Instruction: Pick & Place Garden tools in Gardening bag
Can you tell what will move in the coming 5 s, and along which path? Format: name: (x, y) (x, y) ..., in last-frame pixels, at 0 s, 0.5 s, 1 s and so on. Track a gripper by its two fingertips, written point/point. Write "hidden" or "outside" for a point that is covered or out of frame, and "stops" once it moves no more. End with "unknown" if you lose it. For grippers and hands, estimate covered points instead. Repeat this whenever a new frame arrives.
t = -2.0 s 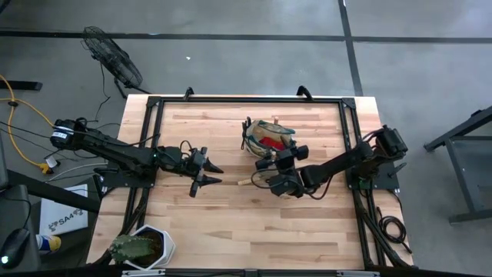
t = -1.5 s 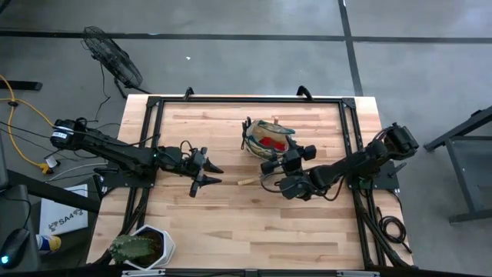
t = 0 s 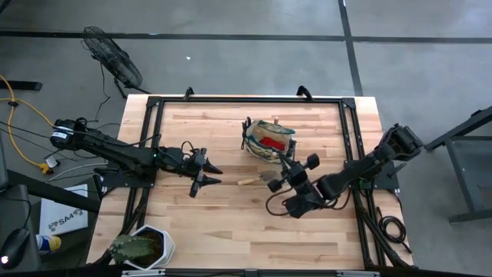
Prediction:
robot's right gripper: (280, 152)/(280, 152) (283, 152)/(283, 152) (282, 155)/(282, 155) (270, 156)/(270, 156) (277, 154)/(277, 154) (279, 154)/(279, 154) (274, 158)/(274, 158) (272, 157)/(272, 157) (272, 152)/(272, 152) stops

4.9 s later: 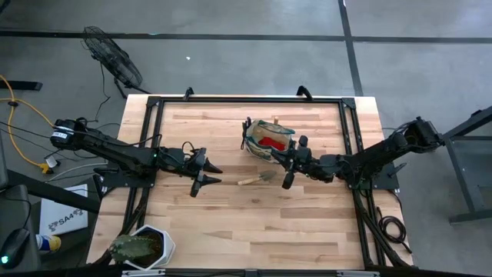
robot's right gripper: (271, 152)/(271, 152) (273, 151)/(273, 151) (273, 151)/(273, 151) (272, 159)/(272, 159) (275, 150)/(275, 150) (273, 152)/(273, 152) (274, 147)/(274, 147) (273, 144)/(273, 144) (273, 142)/(273, 142) (271, 144)/(271, 143) (273, 148)/(273, 148)

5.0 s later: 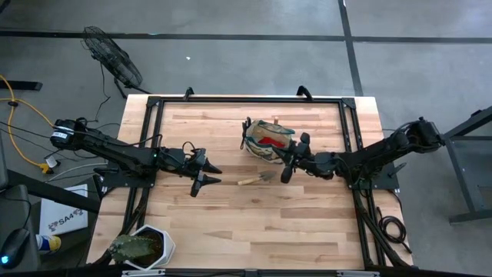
robot's left gripper: (222, 174)/(221, 181) (222, 174)/(221, 182) (222, 174)/(221, 182) (222, 174)/(221, 182) (222, 174)/(221, 182) (222, 174)/(221, 182) (222, 174)/(221, 182) (222, 174)/(221, 182) (222, 175)/(222, 183) (234, 180)/(234, 187) (240, 181)/(239, 188)
robot's right gripper: (273, 148)/(273, 148) (275, 137)/(275, 137) (274, 138)/(275, 138) (283, 147)/(285, 144) (275, 162)/(283, 152) (270, 154)/(278, 144) (272, 148)/(274, 145) (272, 143)/(278, 136) (273, 149)/(284, 136) (284, 160)/(295, 147) (287, 166)/(298, 152)

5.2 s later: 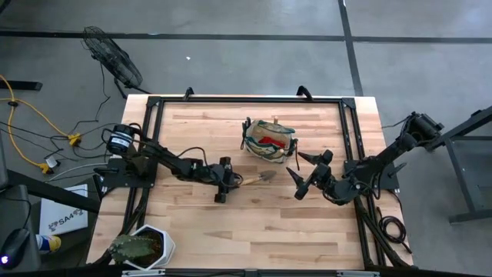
robot's left gripper: (240, 180)/(239, 187) (243, 182)/(241, 189) (243, 183)/(242, 191) (245, 182)/(244, 190) (249, 180)/(249, 187) stops

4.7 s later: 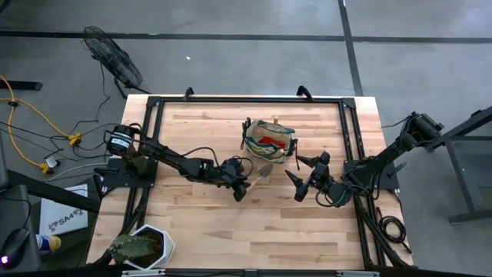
small wooden-handled trowel: (260, 177) (260, 176) (258, 177) (255, 178) (255, 180) (259, 181) (263, 182) (266, 183) (268, 183) (268, 184) (272, 185)
robot's left gripper: (247, 179)/(251, 185) (248, 183)/(251, 189) (249, 186)/(252, 192) (247, 189)/(248, 192) (244, 186)/(245, 189) (247, 184)/(248, 187) (248, 185)/(249, 188) (249, 185)/(250, 188) (250, 186)/(251, 189) (249, 179)/(250, 187) (232, 159)/(234, 166)
robot's right gripper: (286, 170)/(295, 157) (286, 170)/(295, 157) (285, 172)/(294, 159) (283, 178)/(290, 164) (275, 188)/(280, 171) (261, 198)/(266, 182) (258, 190)/(263, 176) (257, 185)/(259, 177) (257, 183)/(258, 181) (257, 185)/(258, 182) (263, 183)/(264, 180)

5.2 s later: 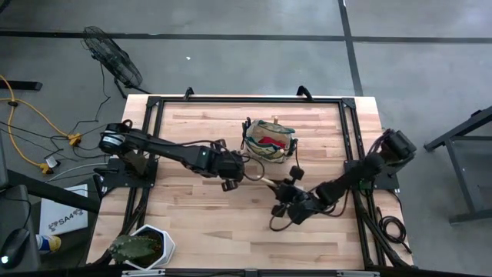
small wooden-handled trowel: (275, 185) (288, 181) (287, 181) (286, 180) (284, 179) (283, 180) (275, 176) (262, 169) (257, 160) (261, 153) (263, 152)
robot's left gripper: (232, 159)/(234, 165) (252, 168)/(252, 175) (275, 177)/(273, 185) (281, 177)/(280, 185) (282, 176)/(281, 185) (282, 179)/(281, 183) (281, 176)/(280, 180) (266, 168)/(265, 172) (260, 158)/(259, 161) (261, 149)/(260, 152) (262, 149)/(261, 153)
robot's right gripper: (268, 182)/(269, 180) (278, 182)/(278, 179) (281, 188)/(281, 185) (278, 185)/(277, 182) (274, 182)/(273, 178) (274, 182)/(273, 178) (274, 183)/(274, 172) (277, 187)/(279, 172) stops

